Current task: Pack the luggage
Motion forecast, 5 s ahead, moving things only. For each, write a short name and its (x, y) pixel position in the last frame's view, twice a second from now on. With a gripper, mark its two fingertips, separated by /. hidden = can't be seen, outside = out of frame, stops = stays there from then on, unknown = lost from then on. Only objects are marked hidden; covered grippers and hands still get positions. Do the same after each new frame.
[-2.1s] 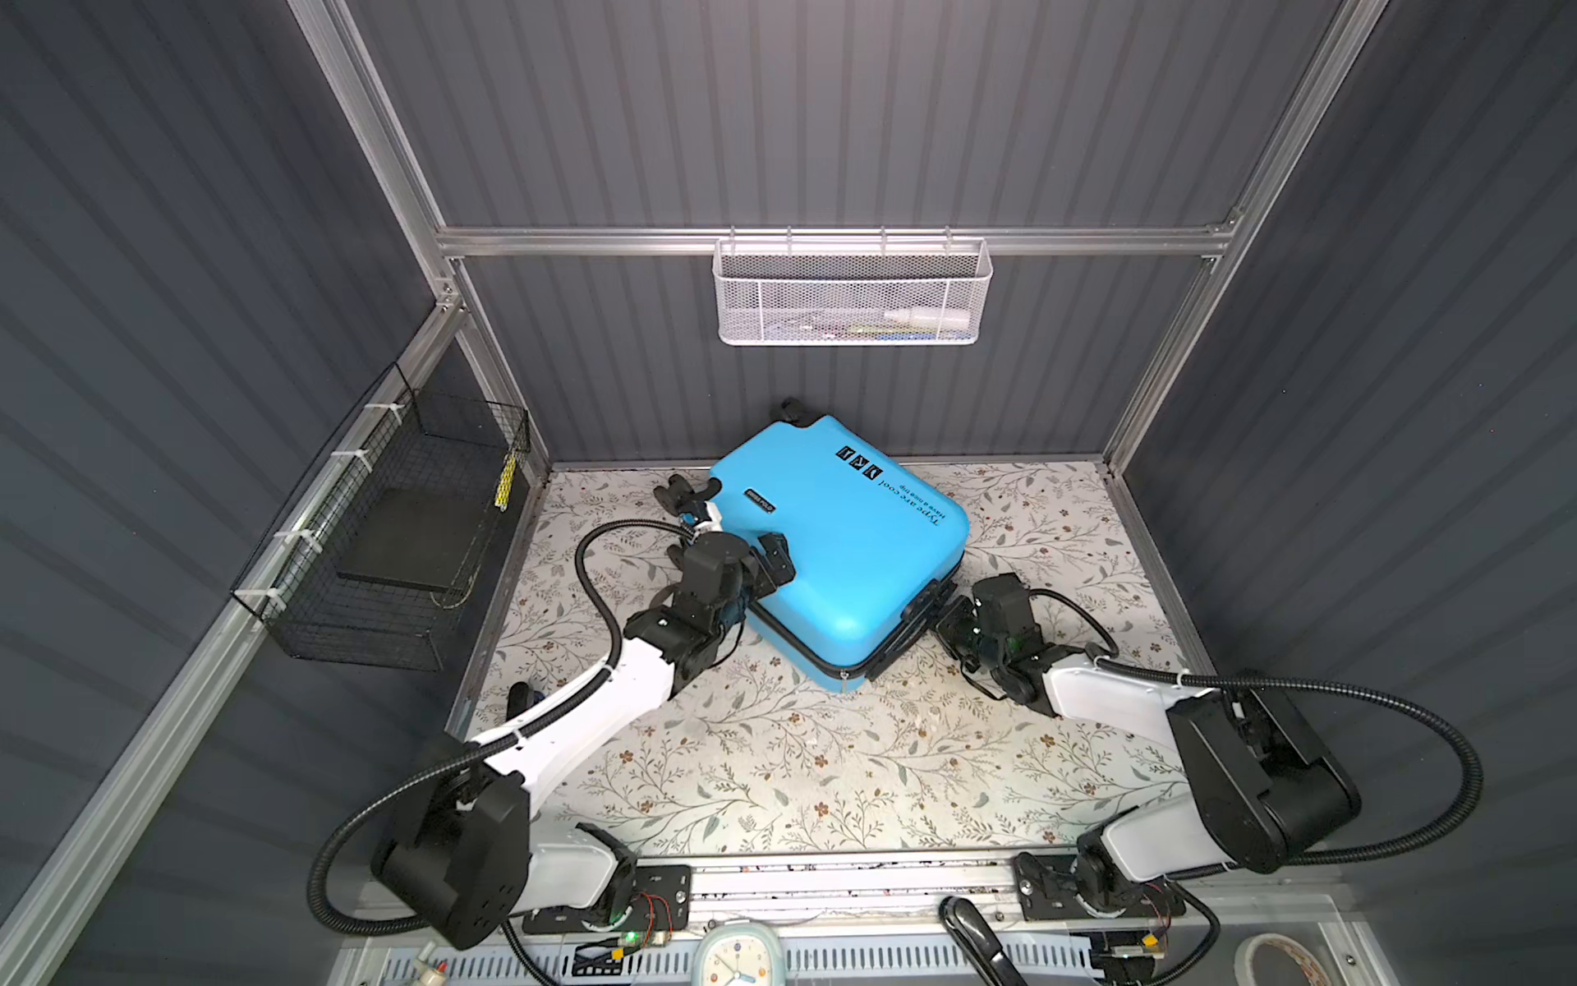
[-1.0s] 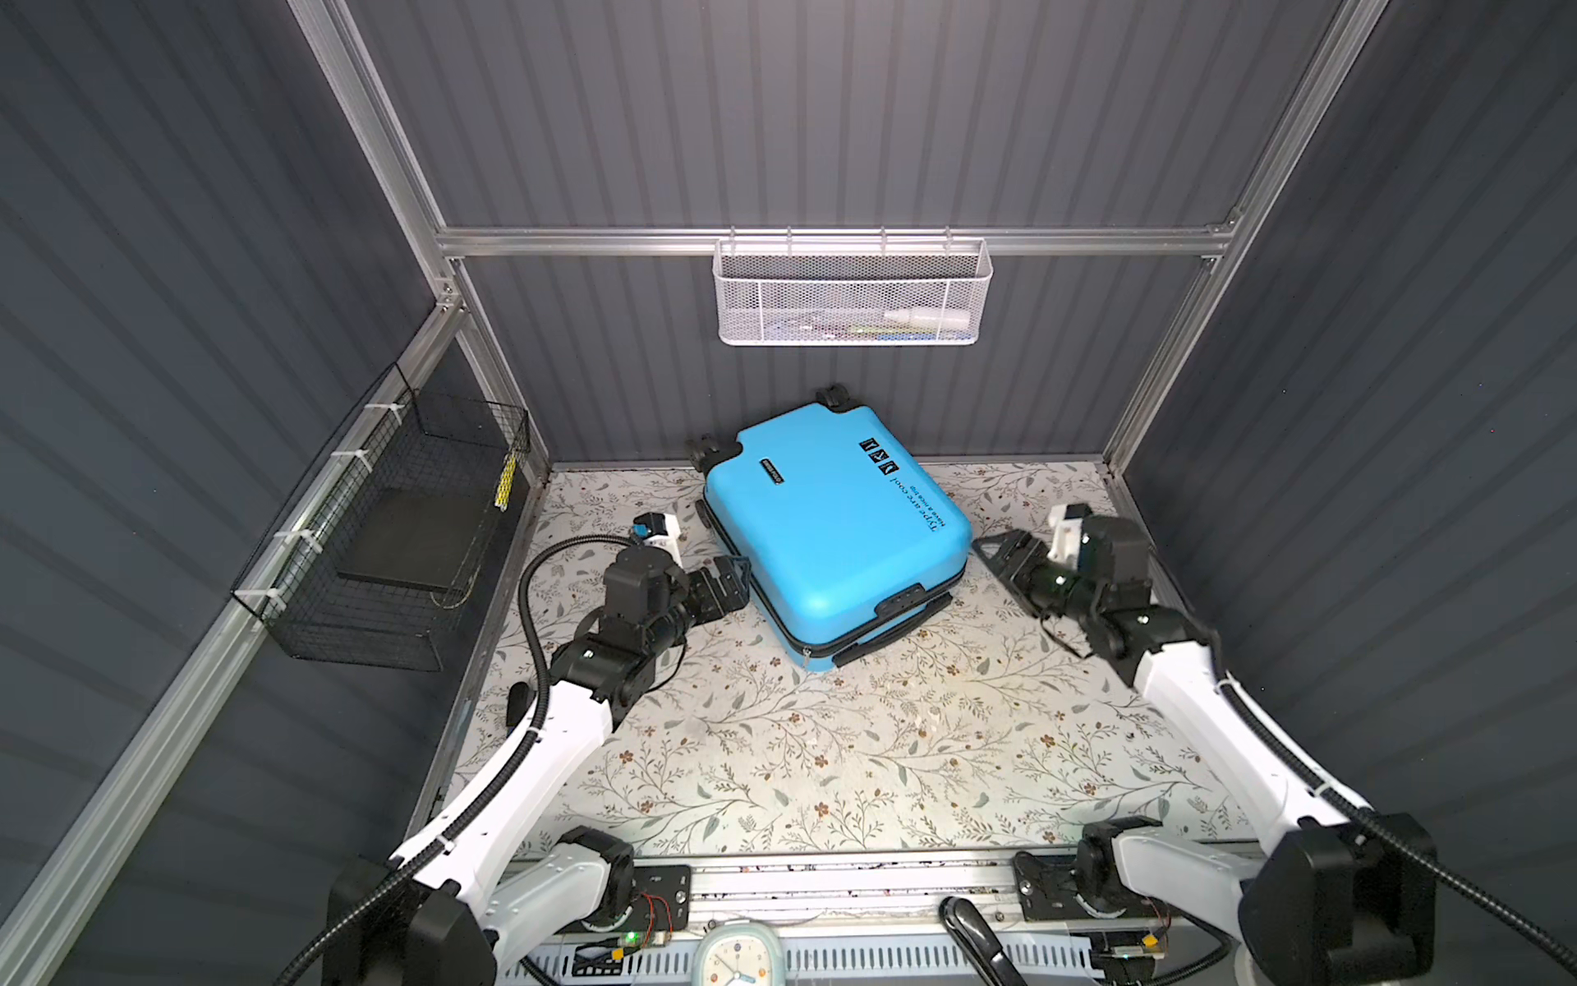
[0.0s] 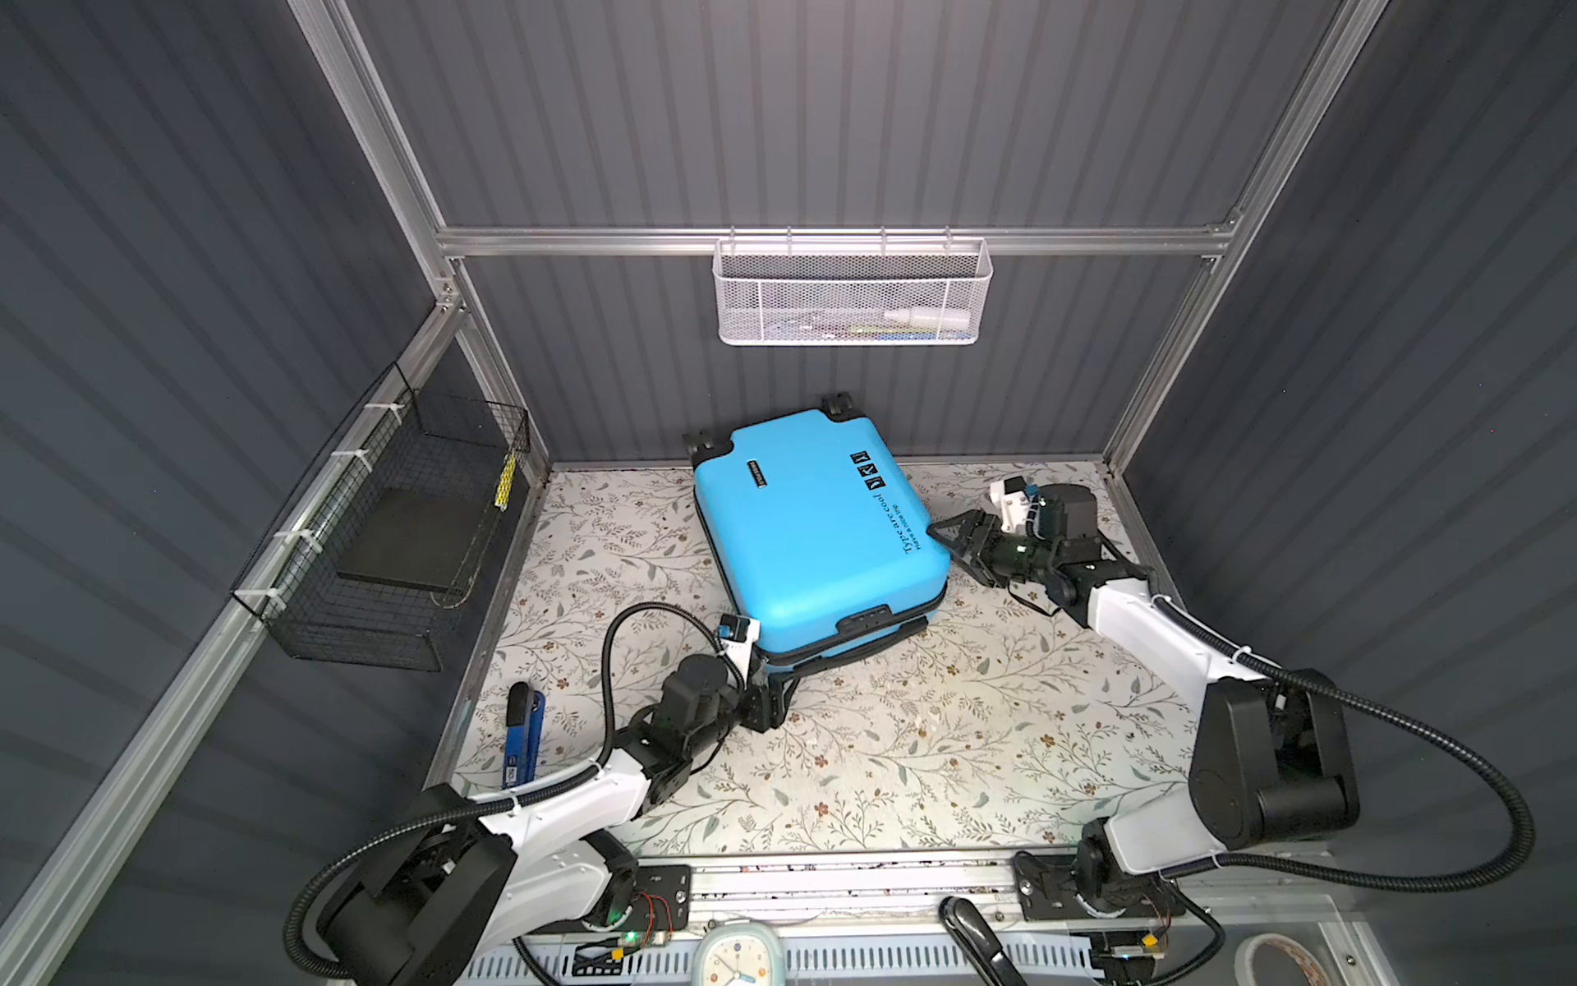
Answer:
robot's left gripper: (760, 664)/(798, 676) (743, 667)/(766, 675) (752, 677)/(771, 685) (756, 671)/(768, 676) (714, 656)/(741, 664) (724, 680)/(749, 688) (736, 670)/(756, 678) (736, 660)/(751, 667) stops
robot's right gripper: (927, 531)/(944, 551) (928, 532)/(944, 553) (926, 530)/(942, 551) (914, 535)/(930, 555) (914, 534)/(929, 555) (914, 533)/(928, 553) (913, 531)/(927, 552) (913, 531)/(926, 551) (913, 531)/(926, 551) (913, 530)/(926, 551) (940, 570)/(953, 593)

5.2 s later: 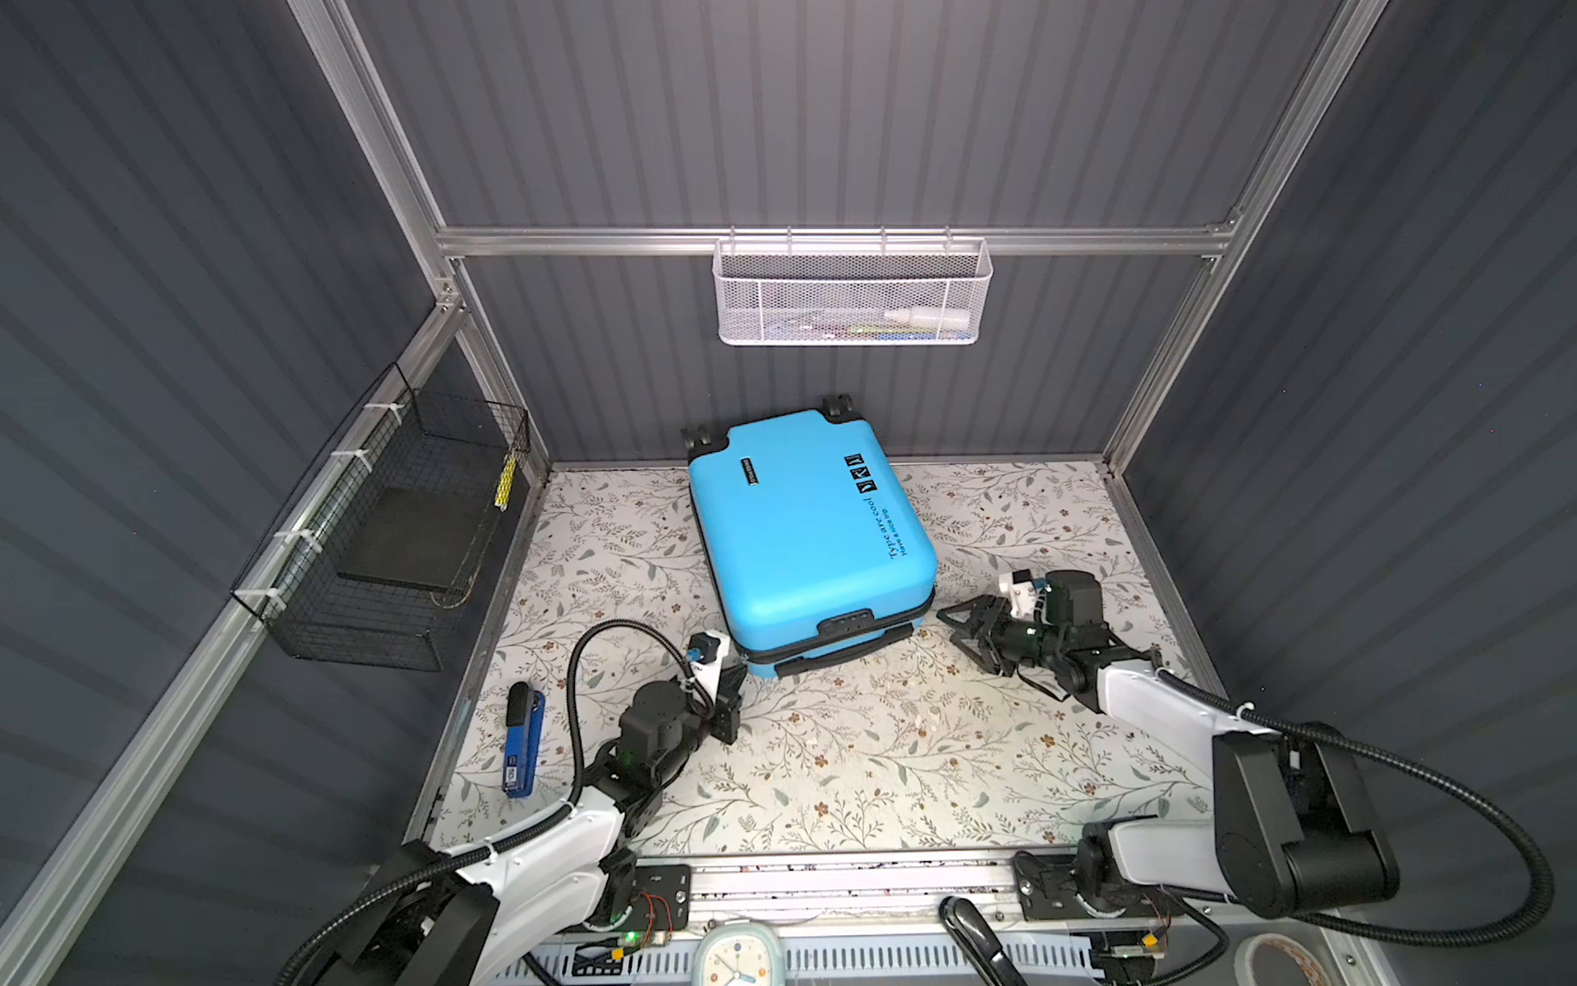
blue hard-shell suitcase: (811, 540) (811, 540) (811, 540) (803, 540) (794, 540) stops
robot's left gripper: (743, 668)/(744, 669) (746, 669)/(747, 670) (747, 670)/(748, 670) (744, 670)/(745, 670) (746, 677)/(747, 677) (775, 675)/(776, 676) (773, 666)/(774, 667) (811, 656)/(812, 657) (818, 640)/(819, 641) (810, 639)/(816, 645) (763, 568)/(807, 575)
robot's right gripper: (938, 614)/(950, 637) (889, 638)/(899, 656) (879, 636)/(888, 651) (874, 634)/(879, 644) (870, 632)/(875, 641) (866, 629)/(872, 637) (848, 637)/(854, 644) (830, 662)/(831, 663) (912, 610)/(923, 628) (936, 495)/(948, 518) (908, 481)/(919, 504)

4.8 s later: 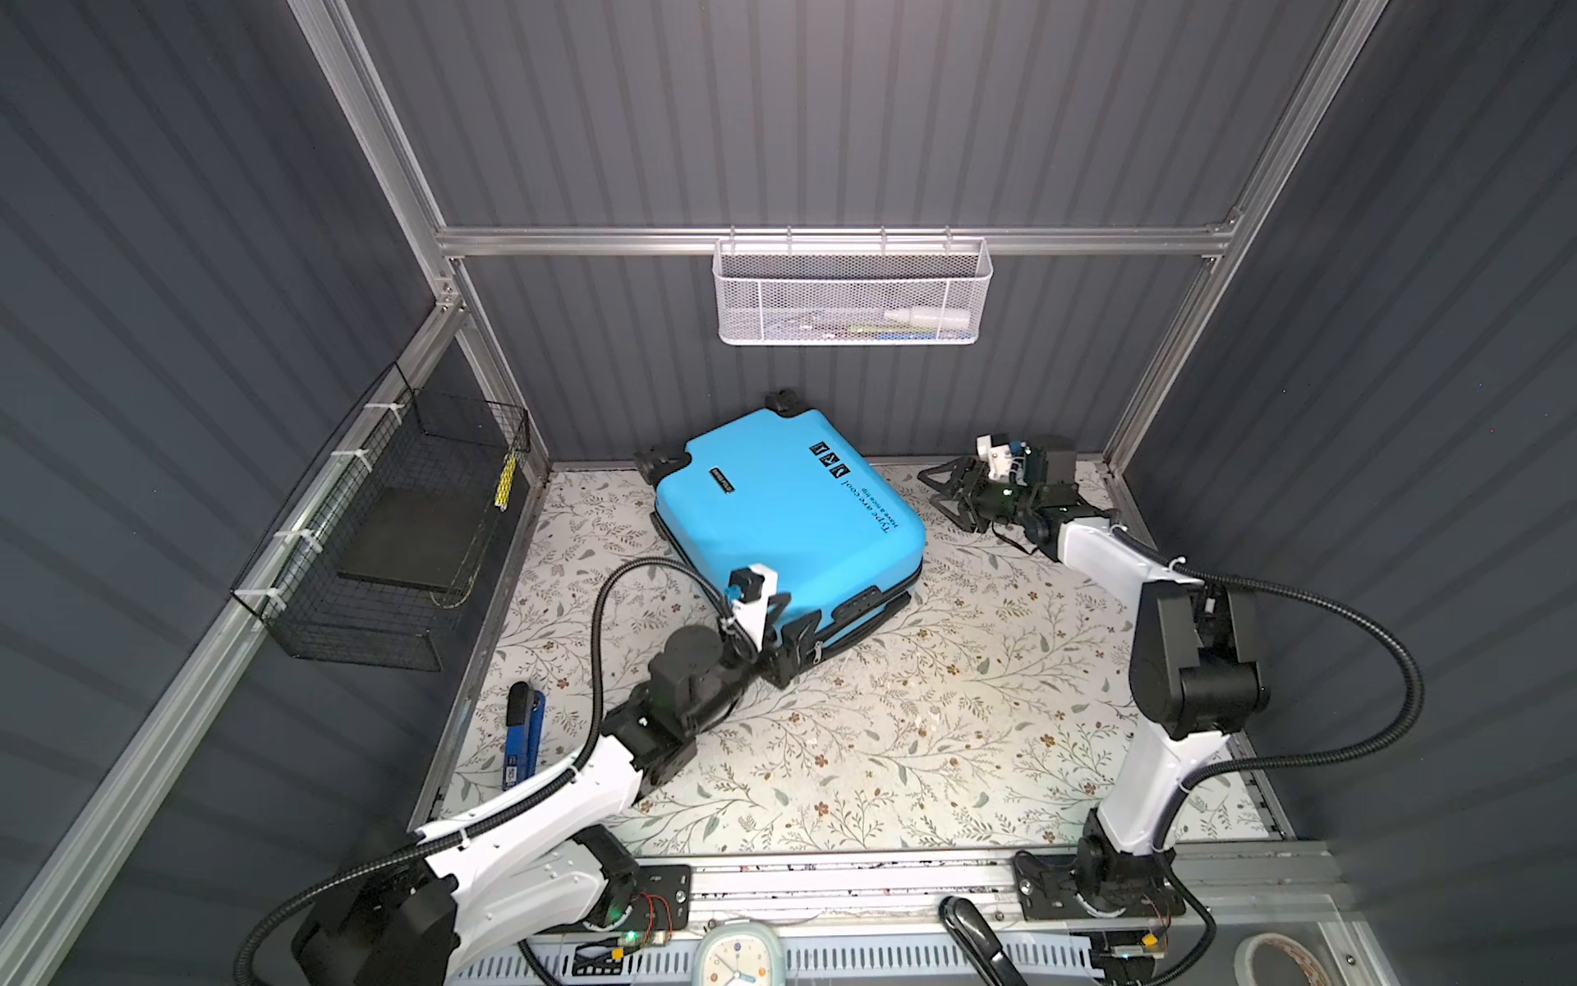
robot's left gripper: (788, 598)/(818, 613) (682, 556)/(741, 541) (693, 538)/(748, 525) (688, 506)/(742, 496) (694, 494)/(750, 490) (677, 536)/(732, 524) (681, 560)/(735, 546) (682, 559)/(734, 546) (682, 558)/(734, 545) (681, 560)/(734, 547) (667, 657)/(715, 640)
robot's right gripper: (917, 476)/(928, 499) (900, 489)/(911, 511) (902, 519)/(914, 538) (876, 569)/(888, 585) (905, 615)/(922, 620) (891, 651)/(905, 645) (884, 646)/(893, 638) stops

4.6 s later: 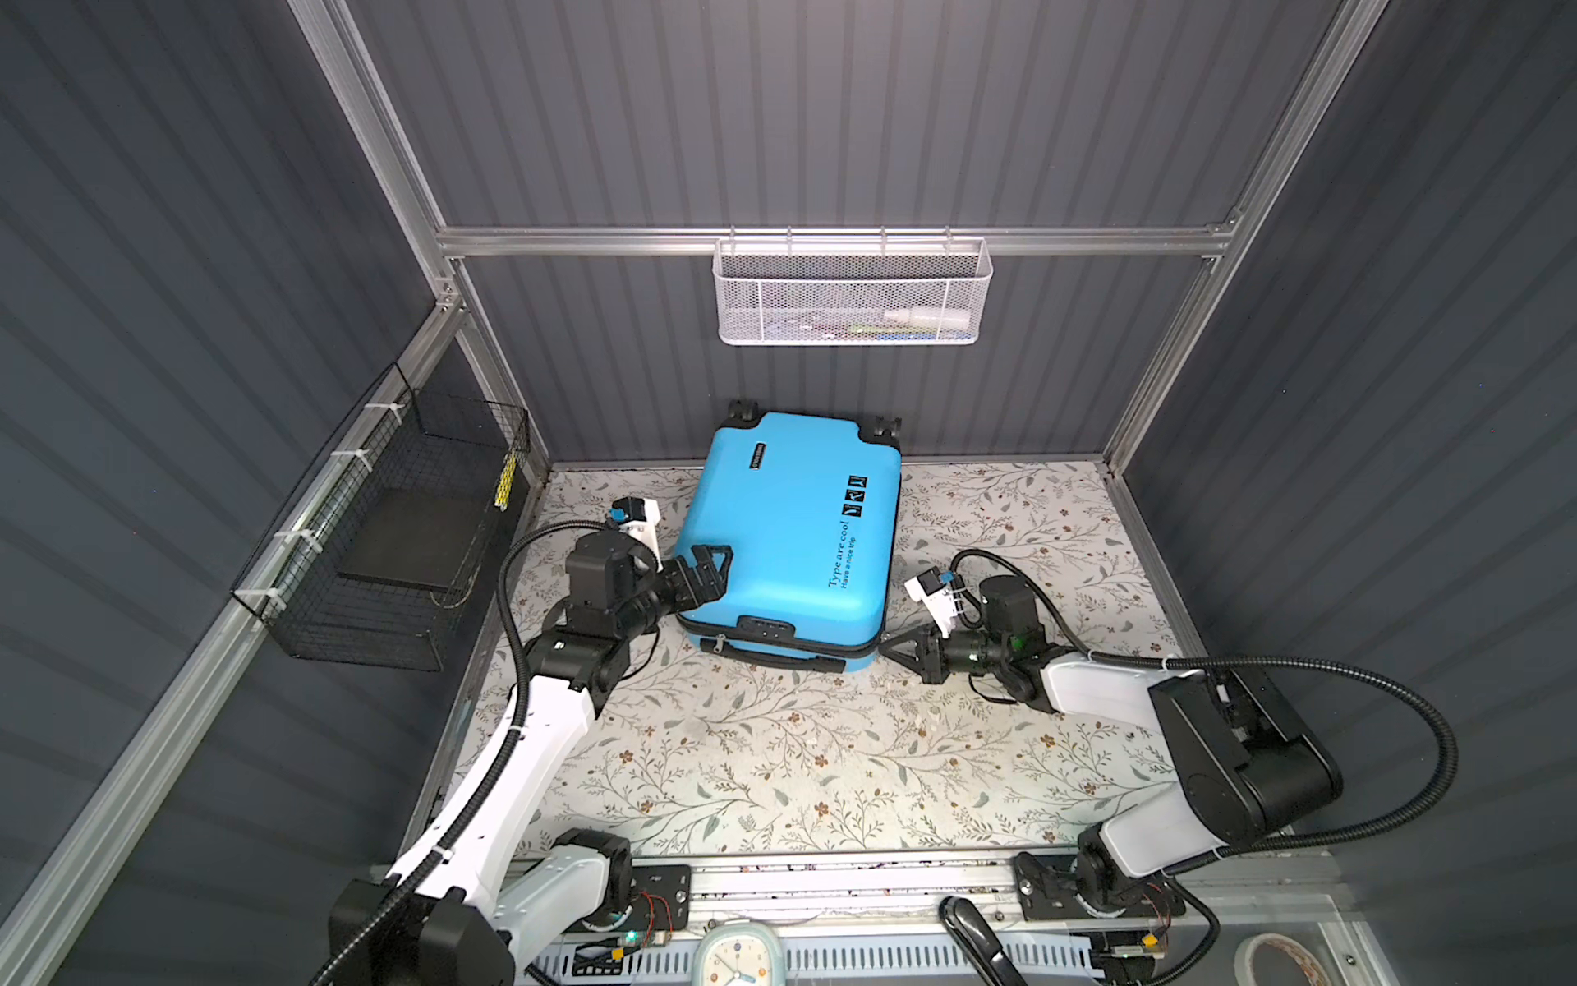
robot's left gripper: (678, 566)/(731, 553) (673, 675)/(719, 660) (701, 661)/(725, 660) (716, 651)/(732, 654) (709, 643)/(726, 647) (709, 650)/(727, 653) (717, 644)/(731, 647) (720, 637)/(734, 641) (725, 639)/(729, 640) stops

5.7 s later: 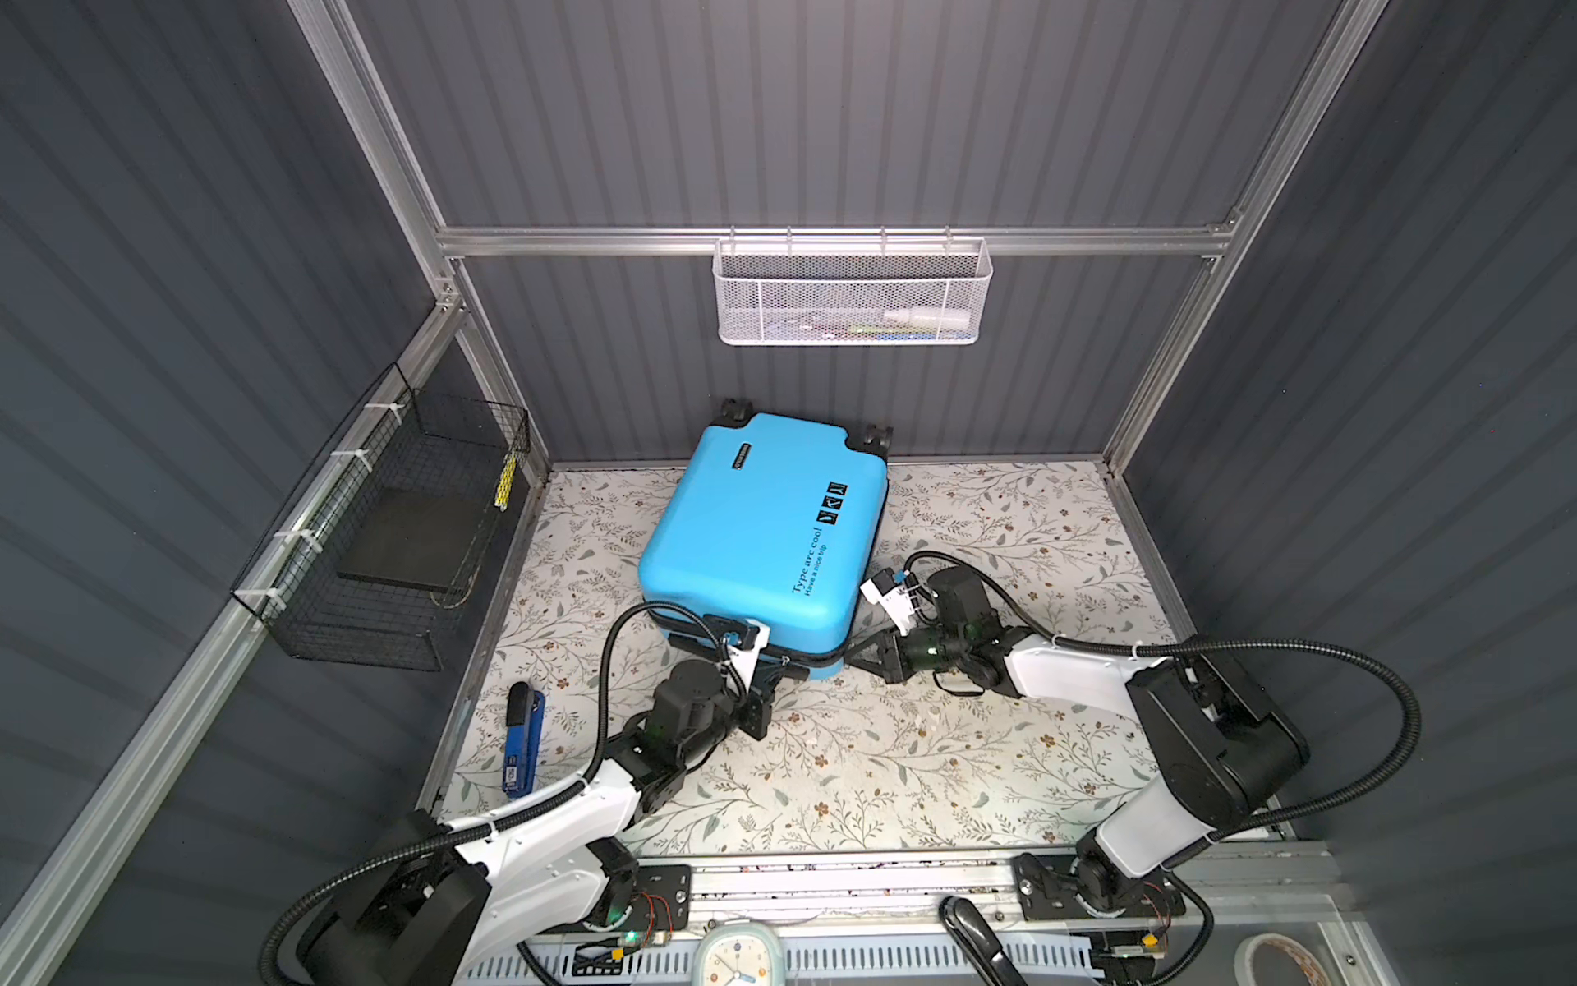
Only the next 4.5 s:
robot's left gripper: (783, 671)/(784, 671) (826, 671)/(828, 672) (833, 669)/(834, 670) (841, 662)/(841, 663) (848, 656)/(849, 657) (877, 650)/(894, 663) (872, 592)/(927, 632) (620, 508)/(688, 499) (589, 587)/(651, 575) (605, 618)/(664, 611)
robot's right gripper: (845, 659)/(846, 658) (841, 660)/(841, 659) (840, 664)/(841, 663) (842, 662)/(843, 661) (851, 663)/(858, 659) (918, 645)/(952, 648) (980, 603)/(1034, 620) (1072, 592)/(1136, 626) (1060, 596)/(1125, 621) (1036, 598)/(1100, 611)

